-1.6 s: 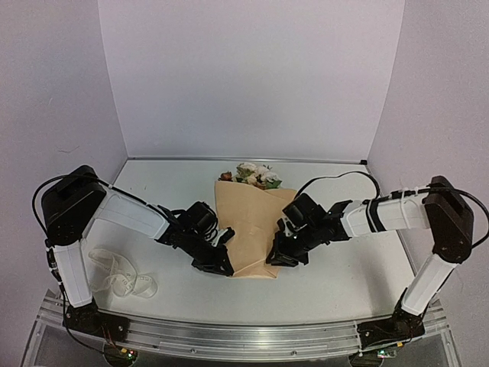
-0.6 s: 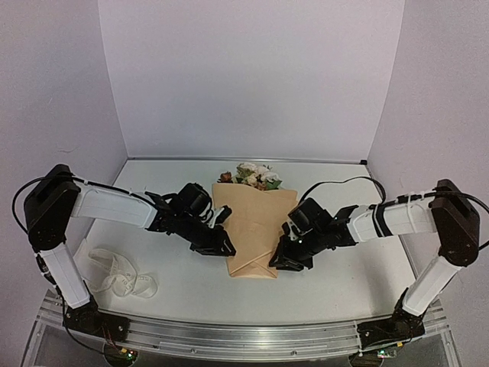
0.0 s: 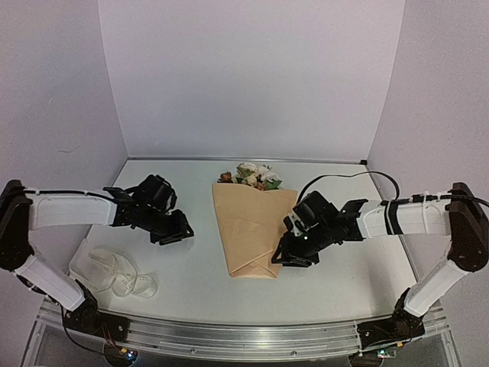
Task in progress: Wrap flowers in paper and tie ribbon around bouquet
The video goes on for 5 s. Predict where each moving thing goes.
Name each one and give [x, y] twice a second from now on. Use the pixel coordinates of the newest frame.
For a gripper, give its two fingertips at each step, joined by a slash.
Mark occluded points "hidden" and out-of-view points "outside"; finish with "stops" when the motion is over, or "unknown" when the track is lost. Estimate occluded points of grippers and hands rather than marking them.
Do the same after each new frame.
cream printed ribbon: [118, 275] [118, 275] [122, 274] [142, 265] [178, 256] [183, 258] [184, 258] [189, 260] [203, 267] [219, 269] [227, 270]
left gripper: [193, 234]/[190, 236] [153, 255]/[150, 257] [132, 262]/[129, 264] [190, 220]/[188, 224] [242, 202]/[240, 206] [246, 195]/[245, 199] [247, 190]/[246, 194] [243, 193]/[239, 198] [211, 195]/[199, 207] [164, 236]/[151, 246] [141, 270]/[134, 277]
right gripper: [271, 261]/[283, 265] [275, 260]/[289, 264] [281, 257]/[293, 261] [288, 245]/[290, 249] [269, 225]/[271, 229] [248, 233]/[250, 237] [239, 232]/[240, 236] [237, 234]/[239, 238] [271, 236]/[275, 240] [307, 245]/[311, 250] [327, 252]/[330, 257]

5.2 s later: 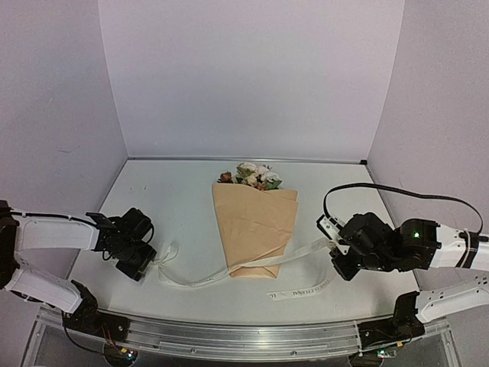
cream printed ribbon: [228, 271] [231, 271] [255, 271] [249, 221] [249, 232] [249, 247] [249, 261] stops
left gripper: [142, 275]/[138, 281] [140, 267]/[137, 270] [113, 252]/[110, 254] [107, 247]/[104, 248] [116, 236]/[102, 247] [126, 226]/[102, 246] [139, 217]/[104, 245] [179, 228]/[157, 245] [220, 239]/[209, 245] [220, 247]/[211, 253] [219, 254]/[215, 258]
right gripper: [330, 252]/[332, 258] [340, 246]/[341, 254] [364, 229]/[368, 234] [377, 210]/[380, 215] [368, 217]/[379, 221] [357, 226]/[377, 229] [344, 234]/[372, 237] [313, 234]/[335, 241] [281, 234]/[298, 245] [277, 240]/[287, 248] [277, 241]/[283, 245]

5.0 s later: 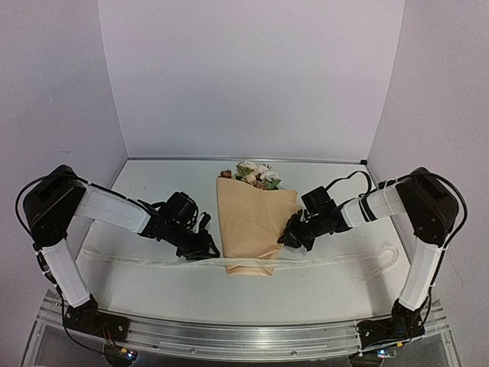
paper-wrapped flower bouquet: [253, 215] [251, 210] [250, 210] [248, 210] [246, 206] [247, 208] [246, 226] [246, 234] [247, 239] stops
cream printed ribbon: [249, 262] [249, 268] [249, 268] [249, 269] [249, 269] [249, 269] [249, 270] [249, 272] stops
left gripper: [219, 255]/[215, 258] [218, 258]/[215, 261] [219, 247]/[211, 253] [221, 236]/[207, 245] [222, 234]/[208, 243] [216, 230]/[202, 239] [209, 236]/[195, 245] [183, 243]/[170, 253] [146, 250]/[135, 263] [118, 258]/[110, 268] [106, 262]/[102, 266]
right gripper: [277, 242]/[283, 245] [273, 233]/[278, 235] [272, 231]/[276, 232] [270, 228]/[274, 229] [267, 223]/[270, 225] [268, 221]/[272, 223] [270, 245]/[274, 247] [277, 255]/[287, 260] [288, 261]/[305, 269] [308, 261]/[331, 269] [334, 256]/[359, 263]

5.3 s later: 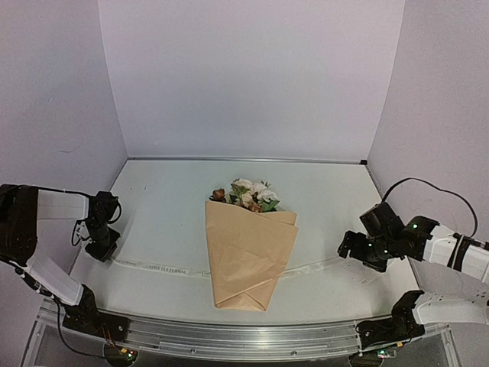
cream printed ribbon: [249, 274] [250, 273] [252, 271] [254, 268] [257, 265] [259, 262] [261, 259] [264, 255] [275, 249] [287, 243] [288, 257]
left gripper: [107, 259]/[103, 261] [107, 252]/[104, 255] [105, 241]/[102, 243] [106, 241]/[103, 243] [108, 240]/[105, 242] [115, 232]/[112, 234] [131, 213]/[128, 216] [147, 194]/[144, 198] [215, 209]/[213, 213] [284, 224]/[282, 228] [299, 257]/[296, 261]
right gripper: [339, 255]/[363, 264] [347, 256]/[366, 265] [353, 245]/[367, 255] [361, 242]/[371, 249] [369, 238]/[376, 243] [376, 233]/[380, 236] [378, 224]/[383, 228] [381, 216]/[385, 219] [368, 217]/[372, 220] [354, 219]/[358, 221] [340, 211]/[344, 213]

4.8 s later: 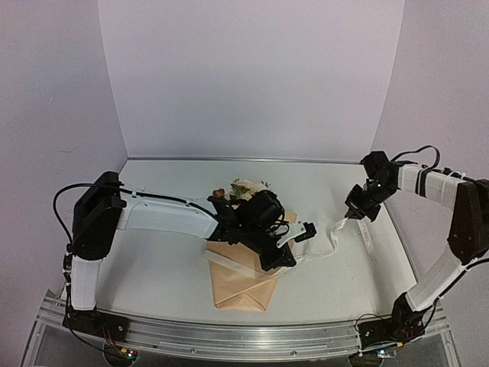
cream printed ribbon: [288, 257] [288, 257] [292, 256] [297, 252] [298, 251] [294, 255] [290, 259] [285, 263] [281, 267] stops
left gripper: [296, 263]/[293, 266] [301, 258]/[298, 261] [304, 259]/[302, 263] [312, 245]/[310, 249] [314, 232]/[314, 239] [308, 222]/[311, 236] [288, 218]/[291, 230] [263, 215]/[264, 224] [238, 213]/[237, 218] [211, 215]/[209, 219] [210, 227]/[209, 230]
right gripper: [345, 216]/[348, 219] [332, 202]/[336, 204] [325, 195]/[329, 197] [322, 194]/[326, 196] [318, 192]/[322, 194] [312, 189]/[316, 190] [301, 202]/[305, 204] [288, 221]/[292, 223] [275, 240]/[279, 242] [256, 256]/[265, 254] [252, 260]/[267, 257]

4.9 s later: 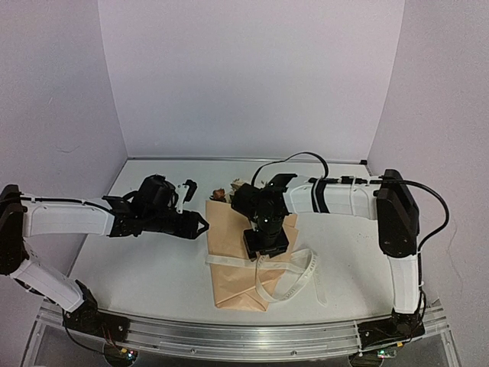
left gripper: [209, 226]/[208, 229] [215, 237]/[213, 240] [220, 246]/[218, 250] [227, 257]/[225, 260] [230, 264]/[227, 267] [229, 258]/[226, 261] [227, 248]/[225, 252] [227, 246]/[224, 249] stops
right gripper: [251, 260]/[267, 257] [260, 260]/[263, 261] [258, 270]/[262, 271] [261, 278]/[264, 280] [265, 282]/[268, 284] [264, 281]/[267, 283] [259, 287]/[262, 288] [256, 278]/[259, 280] [253, 269]/[256, 271] stops

